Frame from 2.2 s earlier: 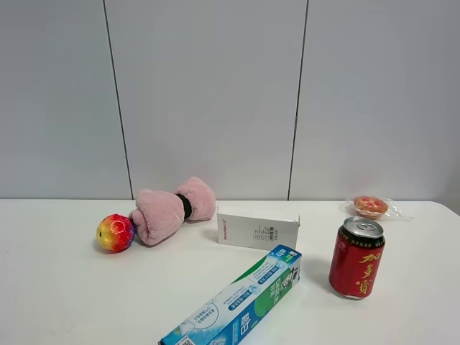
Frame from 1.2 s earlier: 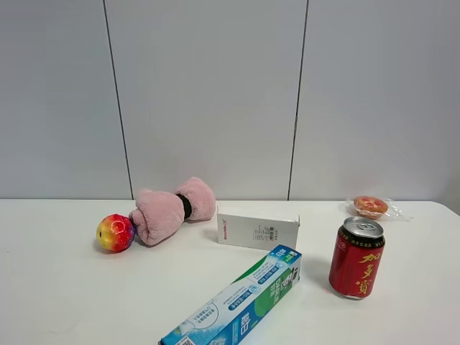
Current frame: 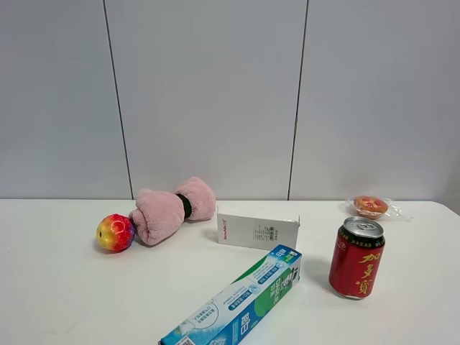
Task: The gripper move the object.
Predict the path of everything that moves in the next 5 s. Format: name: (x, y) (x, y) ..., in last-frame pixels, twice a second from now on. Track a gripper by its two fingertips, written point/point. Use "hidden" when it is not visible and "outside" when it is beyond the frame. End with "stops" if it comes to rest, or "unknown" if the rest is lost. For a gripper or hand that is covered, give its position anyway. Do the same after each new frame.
rolled pink towel with black band: (173, 211) (173, 211) (173, 211) (173, 211) (173, 211) (174, 211) (193, 156) (240, 104) (320, 86) (363, 93) (367, 127)
black robot gripper: outside outside outside (192, 210)/(189, 198) (186, 221)/(182, 206) (182, 224)/(186, 213) (200, 170)/(207, 161) (235, 123)/(248, 115) (292, 116)/(314, 108) (334, 135)/(357, 118) (340, 172)/(361, 150)

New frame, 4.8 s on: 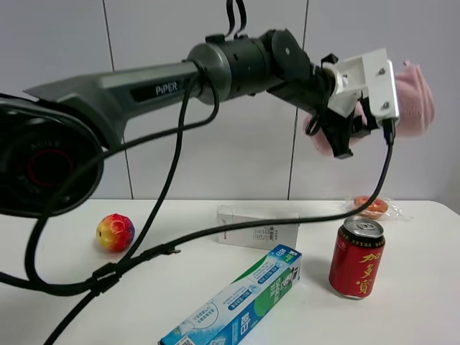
rolled pink towel with black band: (369, 111) (364, 152) (362, 176) (352, 191) (343, 206) (338, 215) stops
black robot gripper: (344, 157)/(364, 135) (335, 194)/(356, 172) (331, 217)/(353, 195) (330, 213)/(354, 196) (328, 209)/(355, 198) (302, 157)/(324, 154) (247, 89)/(254, 80) outside outside outside outside

